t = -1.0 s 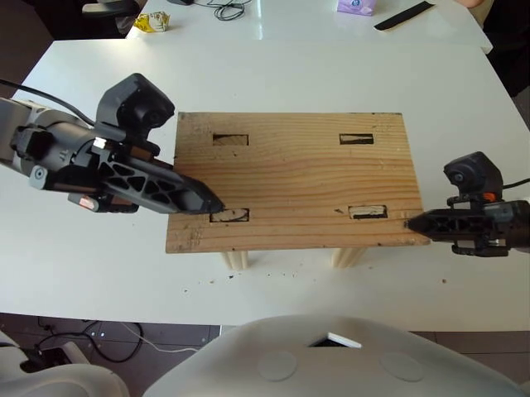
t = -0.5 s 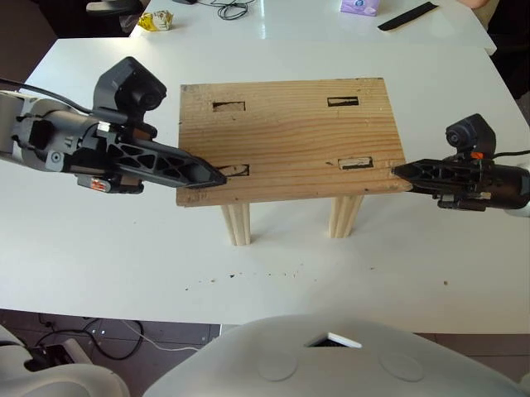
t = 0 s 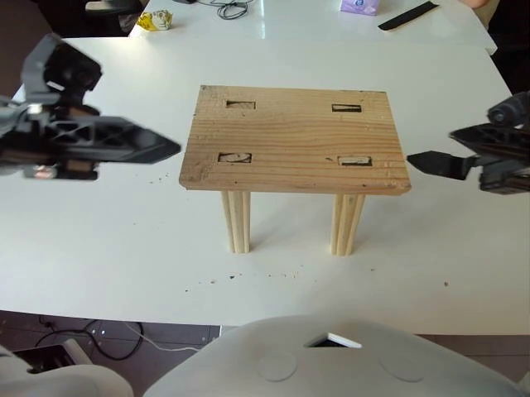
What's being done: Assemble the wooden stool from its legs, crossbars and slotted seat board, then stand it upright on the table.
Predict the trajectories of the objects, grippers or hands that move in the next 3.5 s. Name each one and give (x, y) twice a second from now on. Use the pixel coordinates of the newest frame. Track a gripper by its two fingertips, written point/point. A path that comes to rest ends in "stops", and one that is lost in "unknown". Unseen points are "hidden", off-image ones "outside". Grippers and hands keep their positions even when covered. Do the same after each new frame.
wooden stool: (293, 154) (293, 154) (294, 98) (287, 82) (283, 73) stops
left gripper: (181, 148)/(172, 153) (217, 261)/(217, 272) (252, 198)/(256, 208) (207, 166)/(216, 170) (186, 144)/(196, 145) (189, 140)/(199, 140) (193, 136)/(203, 136) (198, 130)/(208, 130)
right gripper: (449, 134)/(407, 158) (372, 272)/(364, 262) (326, 195)/(324, 192) (367, 174)/(365, 171) (392, 153)/(390, 150) (384, 140)/(383, 137) (379, 135)/(378, 132) (376, 132)/(375, 129)

